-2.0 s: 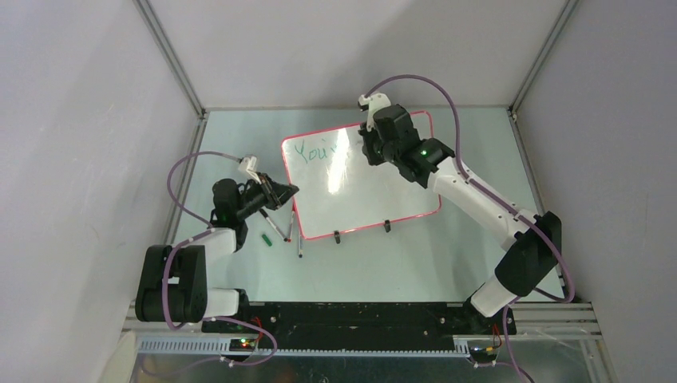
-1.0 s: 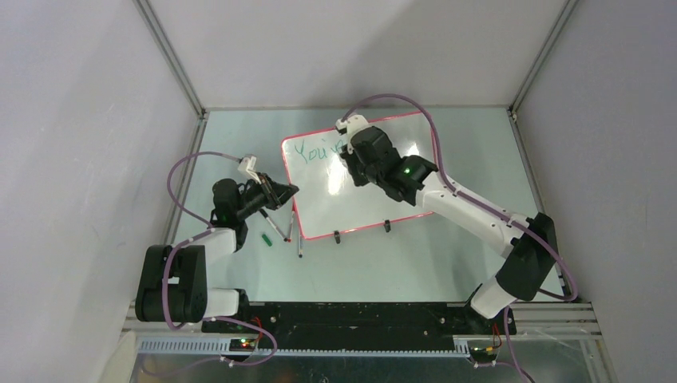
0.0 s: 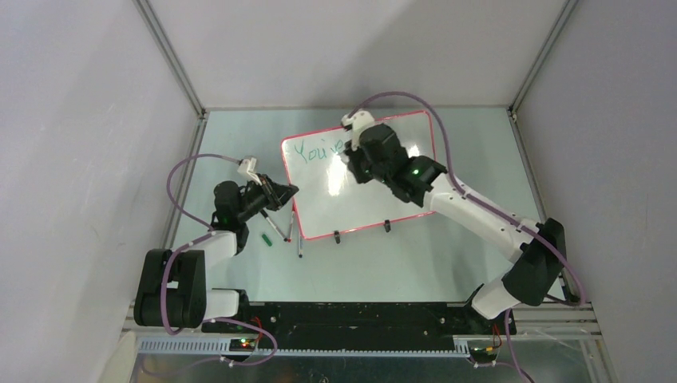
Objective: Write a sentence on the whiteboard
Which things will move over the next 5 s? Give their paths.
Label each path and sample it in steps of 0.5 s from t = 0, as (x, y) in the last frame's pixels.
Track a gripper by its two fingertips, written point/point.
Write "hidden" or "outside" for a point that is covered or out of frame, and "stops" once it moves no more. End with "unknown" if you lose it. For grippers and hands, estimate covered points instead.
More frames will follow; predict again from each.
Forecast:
marker pen: (348, 158) (329, 169) (331, 165) (329, 165) (327, 165) (326, 164) (326, 168) (329, 166) (330, 162) (332, 160) (335, 171)
robot's right gripper: (351, 165)/(353, 164) (337, 180)/(338, 180) (343, 173)/(345, 172) (342, 173)/(343, 172) (343, 173)/(344, 173) (341, 173)/(342, 172) (341, 177)/(342, 176) (345, 176)/(346, 175) (346, 169)/(347, 168) (346, 169)/(347, 168) (351, 181)/(353, 180)

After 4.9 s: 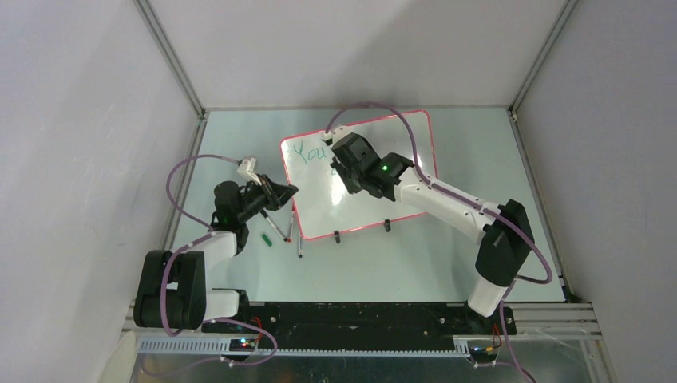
marker pen: (335, 169) (332, 175) (324, 173) (341, 162) (345, 161) (343, 159) stops
robot's right gripper: (351, 179)/(352, 178) (348, 186)/(350, 185) (340, 184)/(341, 183) (353, 173)/(354, 172) (356, 171)/(357, 170) (355, 169)/(356, 168) (355, 166)/(356, 165) (353, 166)/(354, 165) (353, 171)/(355, 170) (355, 172)/(357, 171) (357, 164)/(359, 163)

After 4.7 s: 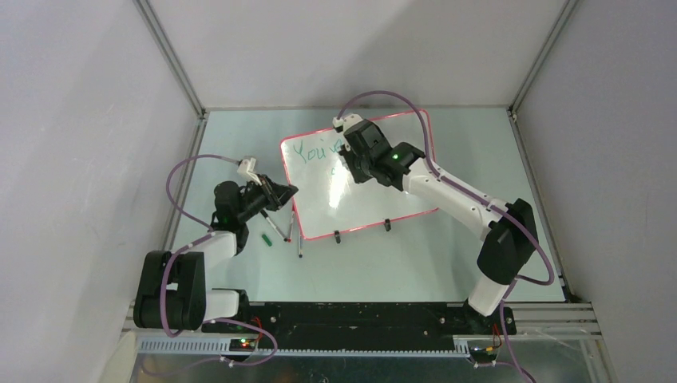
marker pen: (343, 159) (344, 152) (347, 154) (364, 150) (365, 154) (361, 154) (357, 153) (357, 153) stops
robot's right gripper: (356, 171)/(357, 170) (356, 163)/(358, 162) (354, 168)/(356, 167) (370, 164)/(371, 164) (371, 166)/(373, 166) (367, 165)/(369, 165) (364, 164)/(365, 163) (367, 163)/(368, 162) (368, 162)/(369, 162) (366, 156)/(367, 155) (364, 158)/(365, 157)

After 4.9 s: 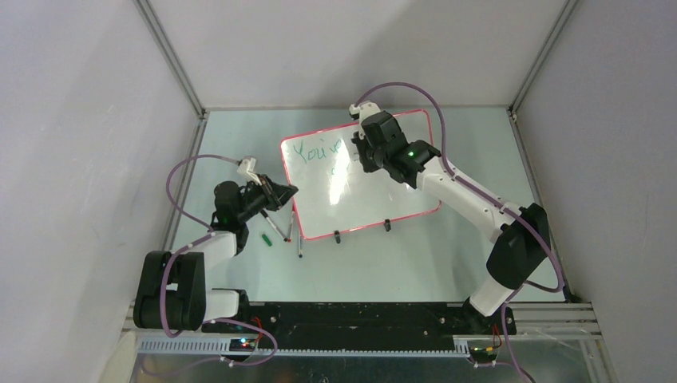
marker pen: (354, 148) (355, 152) (356, 159) (360, 159) (367, 164) (371, 170) (371, 174) (372, 175) (369, 178) (363, 184) (357, 188)
robot's left gripper: (293, 187)/(294, 188) (293, 187)/(294, 188) (293, 187)/(294, 188) (293, 187)/(294, 187) (292, 188)/(295, 188) (288, 198)/(296, 199) (287, 202)/(297, 203) (292, 205)/(298, 205) stops
robot's right gripper: (364, 158)/(365, 157) (365, 163)/(366, 162) (366, 172)/(368, 171) (369, 170)/(371, 170) (372, 172)/(373, 171) (374, 182)/(375, 181) (373, 182)/(375, 181) (372, 183)/(374, 182) (374, 183)/(375, 182) (370, 193)/(371, 193) (368, 198)/(369, 197)

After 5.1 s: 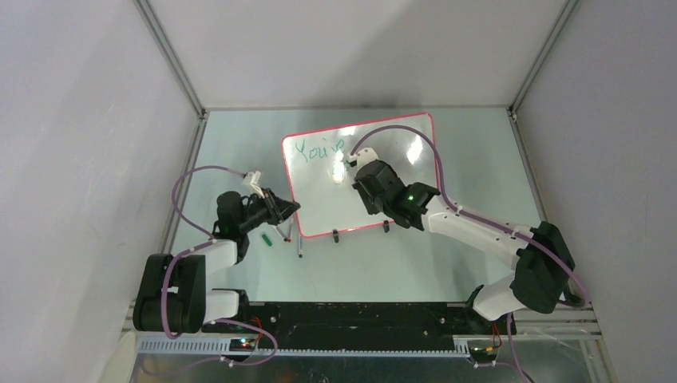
marker pen: (357, 188) (354, 189) (356, 188) (362, 185) (364, 180) (361, 178) (360, 181) (360, 187) (365, 187) (368, 181) (369, 175)
robot's right gripper: (368, 197)/(369, 197) (369, 196)/(370, 195) (372, 195)/(374, 194) (376, 193)/(377, 192) (373, 187)/(375, 186) (372, 186)/(374, 185) (372, 188)/(373, 188) (372, 201)/(374, 200) (377, 199)/(378, 198) (379, 187)/(381, 187) (379, 184)/(381, 184)

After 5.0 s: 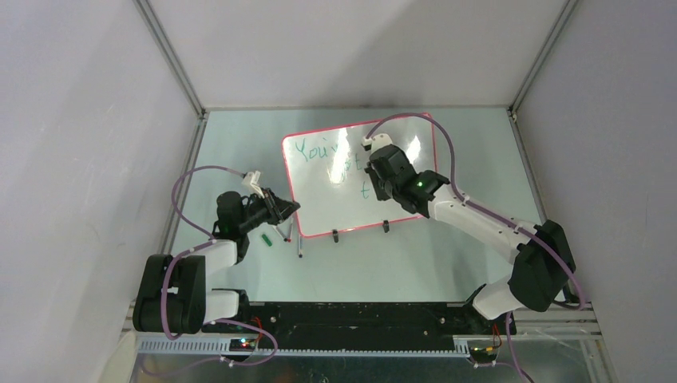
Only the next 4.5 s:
robot's right gripper: (380, 184)/(381, 184) (379, 191)/(380, 191) (381, 201)/(382, 200) (381, 198)/(382, 197) (382, 193)/(384, 192) (384, 192)/(385, 191) (384, 200)/(385, 199) (387, 193)/(388, 192) (386, 187)/(388, 186) (387, 187)/(389, 186)

